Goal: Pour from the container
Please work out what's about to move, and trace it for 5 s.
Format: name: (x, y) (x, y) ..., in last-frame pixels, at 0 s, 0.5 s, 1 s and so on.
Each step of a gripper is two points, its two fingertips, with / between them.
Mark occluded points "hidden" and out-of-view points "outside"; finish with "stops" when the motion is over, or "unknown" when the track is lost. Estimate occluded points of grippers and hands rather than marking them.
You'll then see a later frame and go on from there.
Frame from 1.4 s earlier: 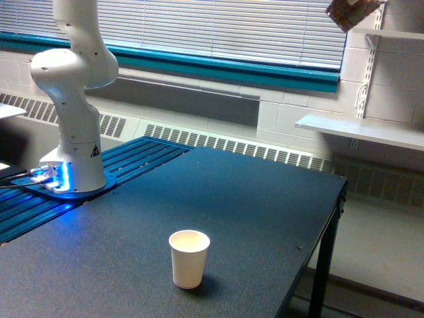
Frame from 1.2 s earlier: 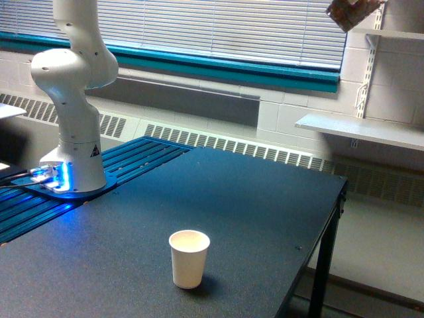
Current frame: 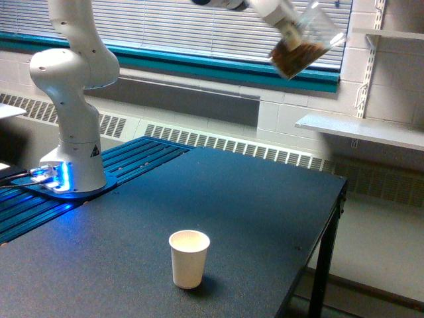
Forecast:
clear glass beaker: (307, 40) (254, 80) (203, 118) (171, 146) (157, 167) (152, 177) (150, 184) (153, 187) (152, 191) (152, 194) (151, 195)
brown almonds: (295, 57) (241, 97) (190, 135) (160, 161) (145, 178) (140, 185) (138, 191) (141, 191) (141, 195) (145, 199) (146, 200)
gripper: (303, 43)/(304, 43) (250, 85)/(252, 85) (200, 122)/(202, 122) (167, 149)/(170, 150) (151, 170)/(153, 170) (143, 180)/(145, 181) (144, 184)/(146, 185) (148, 186)/(151, 186) (145, 189)/(147, 190) stops

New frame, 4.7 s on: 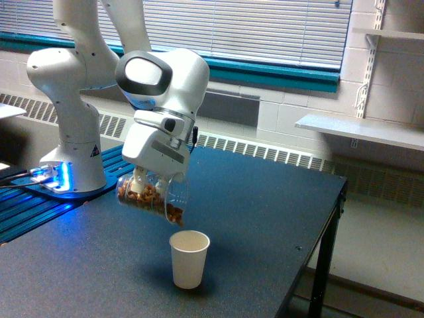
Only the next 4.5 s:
clear glass beaker: (153, 195) (150, 195) (150, 195) (151, 195) (151, 195) (152, 195) (154, 193) (156, 192) (157, 189) (158, 186)
brown almonds: (147, 201) (145, 200) (146, 200) (149, 203) (154, 207) (161, 216) (170, 229) (179, 242) (187, 255) (189, 262)
gripper: (148, 191)/(150, 192) (146, 191)/(148, 191) (146, 191)/(148, 192) (146, 190)/(148, 191) (147, 191)/(149, 192) (147, 190)/(149, 191) (150, 189)/(152, 190) (152, 187)/(153, 188) (152, 184)/(153, 185) (154, 180)/(155, 181)

